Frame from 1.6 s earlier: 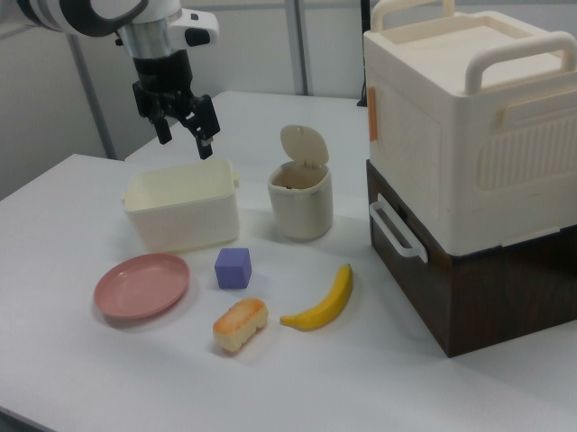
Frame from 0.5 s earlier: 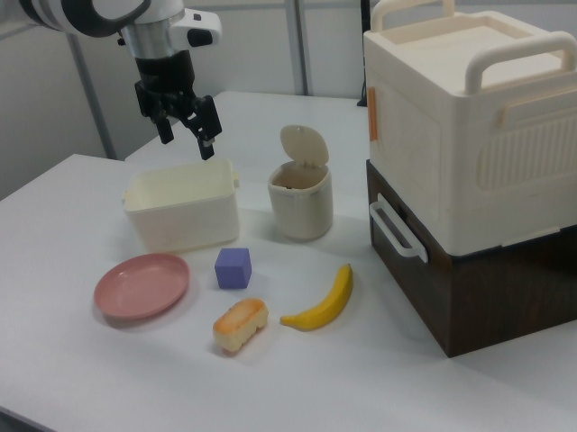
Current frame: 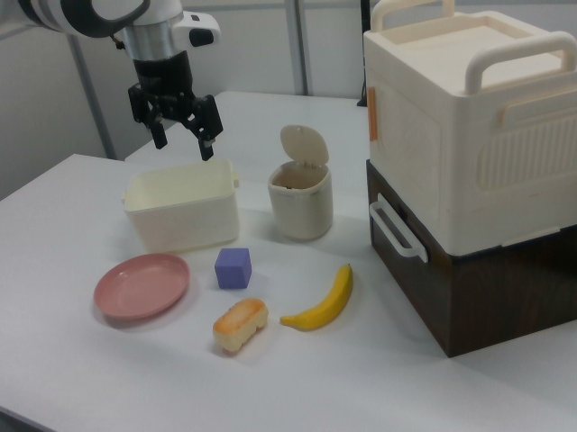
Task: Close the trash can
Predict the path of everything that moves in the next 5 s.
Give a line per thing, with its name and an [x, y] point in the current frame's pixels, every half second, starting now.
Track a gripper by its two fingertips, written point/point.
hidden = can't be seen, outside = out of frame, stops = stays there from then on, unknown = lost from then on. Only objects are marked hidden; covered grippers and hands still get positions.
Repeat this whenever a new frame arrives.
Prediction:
gripper: [207, 157]/[164, 147] [207, 161]/[164, 151] [207, 161]/[164, 151] [207, 161]/[164, 151] [208, 162]/[168, 153] [201, 166]/[180, 161] [208, 163]/[207, 163] [247, 154]/[247, 154] [281, 120]/[281, 120] [291, 99]/[291, 99] [299, 104]/[298, 104]

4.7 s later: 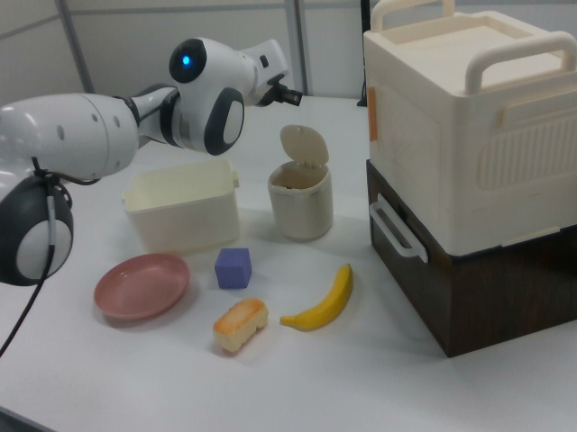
small cream trash can: [301, 189] [301, 189] [301, 189] [303, 190] [309, 193] [315, 196] [319, 198] [319, 200] [317, 200] stops
gripper: [294, 99]/[293, 99] [303, 113]/[302, 112] [305, 114]/[305, 114] [305, 124]/[305, 124] [310, 134]/[310, 134] [320, 141]/[319, 141] [331, 148]/[331, 148] [333, 166]/[333, 166] [325, 174]/[325, 174] [321, 177]/[321, 177] [320, 176]/[320, 176]

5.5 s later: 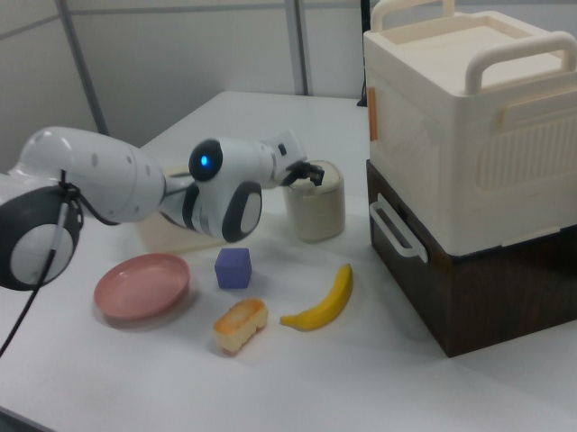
gripper: [319, 171]/[318, 171] [292, 139]/[291, 139] [219, 127]/[219, 127] [179, 143]/[179, 143] [165, 163]/[165, 163] [167, 160]/[167, 160] [172, 158]/[169, 157] [194, 154]/[158, 145] [218, 148]/[181, 127] [211, 161]/[177, 143] [213, 175]/[180, 156]

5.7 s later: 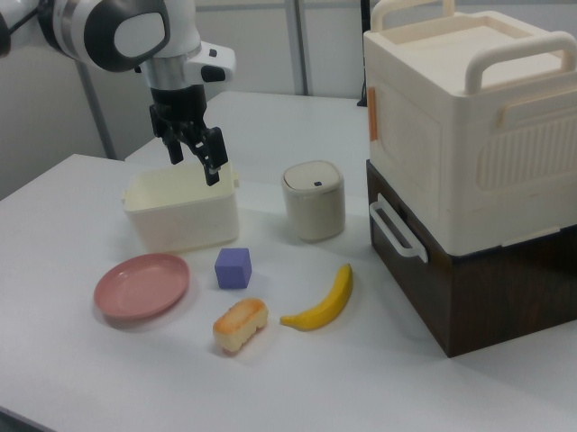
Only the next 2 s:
gripper: [213, 182]/[180, 163] [215, 172]/[177, 158] [216, 172]/[177, 158] [215, 173]/[178, 158] [217, 167]/[180, 151]

